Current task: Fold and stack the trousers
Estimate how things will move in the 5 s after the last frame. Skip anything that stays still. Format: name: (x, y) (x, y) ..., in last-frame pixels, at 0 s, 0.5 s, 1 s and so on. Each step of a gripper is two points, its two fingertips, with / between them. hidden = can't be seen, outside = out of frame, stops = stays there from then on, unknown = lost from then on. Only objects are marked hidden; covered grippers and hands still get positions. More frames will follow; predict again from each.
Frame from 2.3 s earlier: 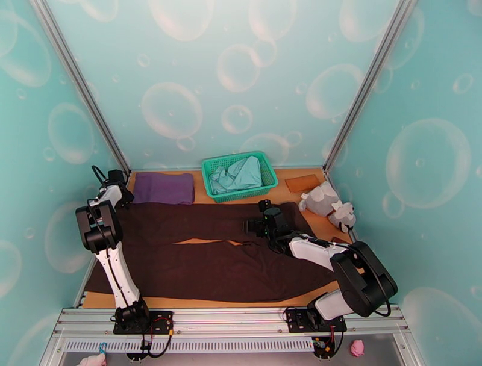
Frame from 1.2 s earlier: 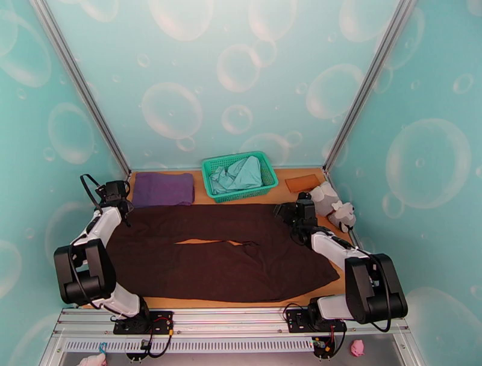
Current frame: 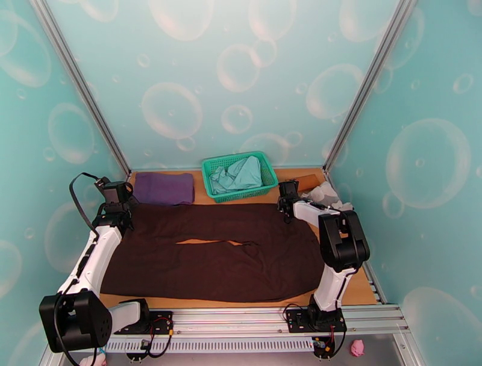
dark brown trousers: (213, 252) (211, 247) (209, 241) (206, 252) (207, 249) (203, 258) (203, 263) stops
left gripper: (130, 206)/(134, 205) (113, 205)/(116, 203) (93, 203)/(96, 202) (99, 221)/(102, 219) (98, 212)/(101, 210) (96, 237)/(99, 236) (94, 251)/(100, 249) (141, 252)/(148, 247) (239, 243)/(244, 235) (279, 251)/(286, 243) (280, 258)/(286, 252)
right gripper: (279, 206)/(283, 204) (288, 198)/(290, 195) (297, 188)/(300, 185) (299, 200)/(302, 197) (302, 203)/(305, 200) (303, 221)/(306, 218) (305, 225)/(310, 220) (297, 226)/(302, 219) (292, 226)/(296, 218) (310, 228)/(315, 221) (312, 228)/(316, 221)

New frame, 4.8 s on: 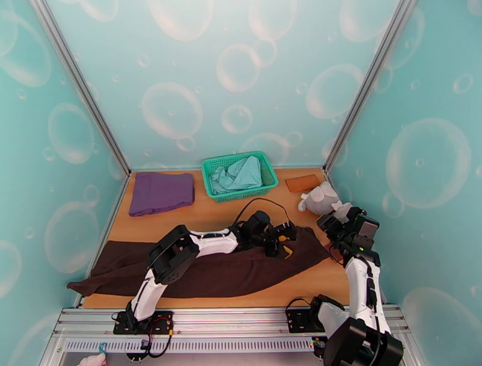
dark brown trousers: (203, 267) (204, 267) (204, 267) (203, 266) (198, 261) (195, 255) (199, 253) (200, 254) stops
left gripper: (285, 258)/(292, 252) (271, 259)/(276, 253) (256, 259)/(260, 255) (235, 252)/(237, 249) (208, 241)/(211, 238) (199, 235)/(202, 232) (186, 234)/(191, 230) (157, 242)/(165, 240) (150, 246)/(158, 244) (129, 245)/(136, 244) (127, 245)/(131, 244)
right gripper: (318, 227)/(322, 219) (303, 231)/(307, 225) (288, 235)/(292, 231) (277, 236)/(280, 232) (269, 226)/(272, 223) (263, 215)/(266, 211) (247, 226)/(250, 220) (213, 252)/(217, 245) (212, 251)/(215, 246) (216, 249)/(218, 246) (229, 243)/(231, 240)

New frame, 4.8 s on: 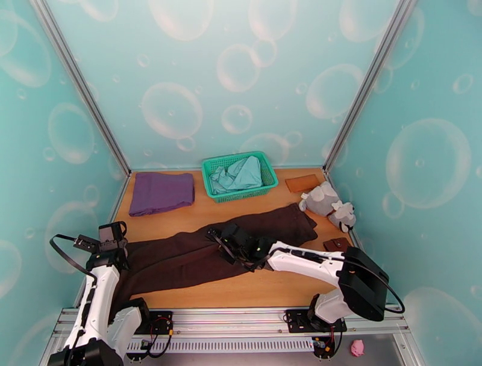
dark brown trousers: (200, 255) (206, 254) (217, 250) (225, 247) stops
left gripper: (120, 246)/(124, 246) (132, 243)/(136, 242) (146, 242)/(150, 241) (168, 246)/(174, 244) (178, 252)/(185, 249) (178, 255)/(184, 250) (177, 256)/(182, 252) (178, 255)/(181, 252) (179, 253)/(182, 250) (180, 250)/(183, 247) (180, 240)/(183, 237)
right gripper: (221, 247)/(223, 244) (239, 238)/(241, 235) (261, 232)/(264, 229) (282, 228)/(285, 225) (284, 228)/(287, 224) (280, 232)/(282, 223) (279, 232)/(280, 222) stops

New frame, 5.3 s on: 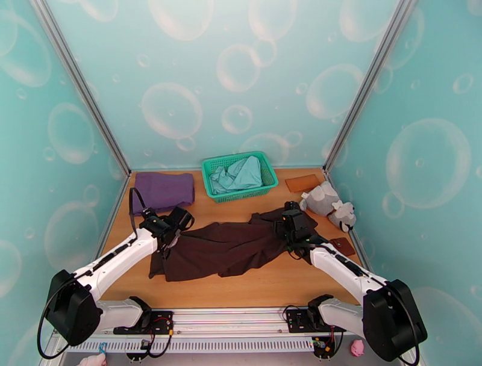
left gripper: (179, 233)/(182, 230) (183, 243)/(186, 239) (179, 238)/(182, 235) (174, 234)/(178, 231) (173, 236)/(178, 233) (175, 248)/(183, 245) (174, 259)/(182, 257) (170, 263)/(176, 261) (166, 261)/(171, 259) (163, 260)/(166, 258) (161, 264)/(164, 263)
right gripper: (275, 233)/(276, 222) (273, 233)/(274, 223) (273, 233)/(274, 223) (273, 233)/(274, 223) (272, 234)/(274, 223) (271, 234)/(272, 224) (270, 234)/(272, 224) (269, 235)/(271, 224) (268, 235)/(269, 224) (266, 236)/(268, 225) (263, 237)/(264, 226)

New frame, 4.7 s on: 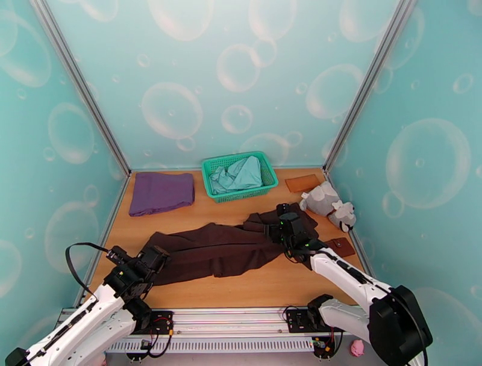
dark brown trousers: (221, 247) (221, 247) (222, 247) (222, 247) (222, 247) (215, 244) (207, 241) (199, 244) stops
left gripper: (161, 259)/(164, 258) (160, 268)/(165, 266) (160, 264)/(167, 262) (160, 254)/(168, 252) (160, 251)/(167, 250) (144, 234)/(149, 233) (122, 223)/(126, 222) (102, 243)/(106, 241) (100, 245)/(103, 244) (100, 242)/(104, 240) (100, 241)/(104, 239)
right gripper: (266, 236)/(267, 225) (263, 237)/(265, 226) (263, 237)/(264, 226) (261, 237)/(262, 225) (257, 238)/(258, 227) (262, 236)/(263, 226) (268, 233)/(269, 223) (273, 227)/(276, 219) (281, 224)/(285, 216) (286, 237)/(290, 228) (288, 240)/(293, 233)

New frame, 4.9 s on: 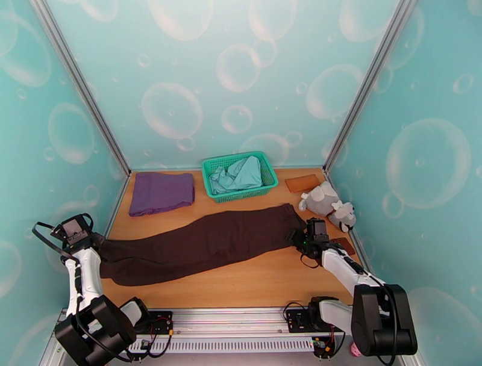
left gripper: (100, 241)/(104, 239) (100, 241)/(104, 239) (100, 240)/(104, 239) (100, 239)/(104, 238) (105, 238)/(110, 236) (131, 235)/(138, 231) (157, 231)/(167, 227) (148, 230)/(158, 224) (135, 232)/(145, 226) (125, 235)/(134, 229) (126, 236)/(136, 230)
right gripper: (287, 240)/(291, 232) (294, 239)/(297, 235) (297, 233)/(300, 229) (300, 226)/(303, 223) (298, 221)/(300, 217) (275, 216)/(278, 211) (252, 212)/(255, 204) (196, 249)/(197, 242) (179, 263)/(181, 256) (166, 273)/(169, 266) (166, 270)/(169, 263)

